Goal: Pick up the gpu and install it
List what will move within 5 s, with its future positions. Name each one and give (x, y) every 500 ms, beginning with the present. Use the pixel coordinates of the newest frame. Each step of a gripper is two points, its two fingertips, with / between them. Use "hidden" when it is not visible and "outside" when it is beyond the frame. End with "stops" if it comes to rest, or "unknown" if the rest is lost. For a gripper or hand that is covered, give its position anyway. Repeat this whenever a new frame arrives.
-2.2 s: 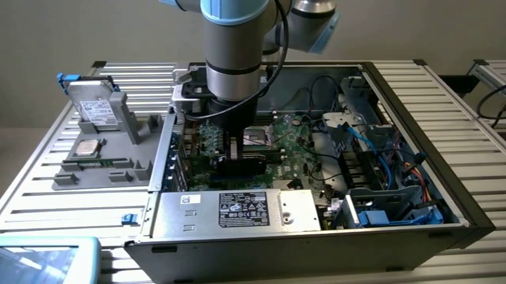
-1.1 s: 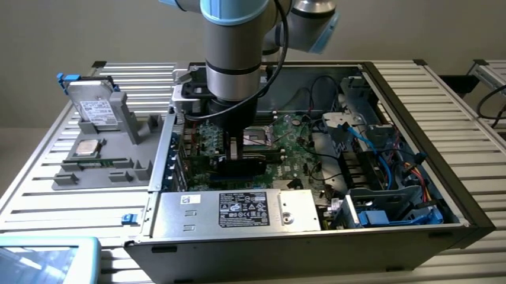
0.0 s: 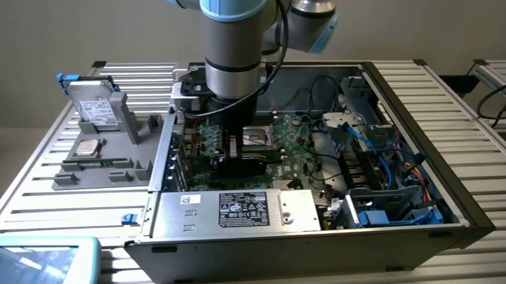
gripper: (231, 158)/(232, 171) (231, 151)/(232, 164) (231, 144)/(231, 156) (231, 140)/(231, 153) (231, 140)/(231, 153) (231, 140)/(231, 153) (231, 141)/(231, 152) (231, 145)/(231, 149) (230, 147)/(230, 147) (226, 148)/(226, 149) (223, 151)/(223, 152)

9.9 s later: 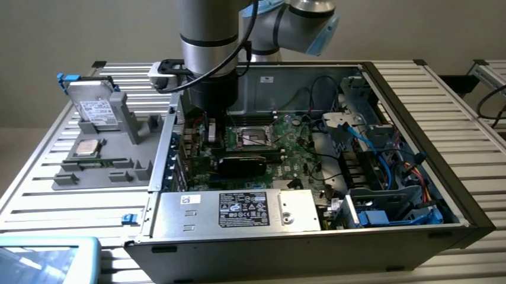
gripper: (218, 152)/(218, 153) (224, 148)/(224, 149) (232, 148)/(232, 149) (233, 151)/(233, 152) (235, 152)/(235, 153) (235, 154)/(235, 155) (234, 155)/(234, 156) (234, 157)/(234, 157) (233, 151)/(233, 152) (233, 144)/(233, 144) (233, 143)/(233, 143)

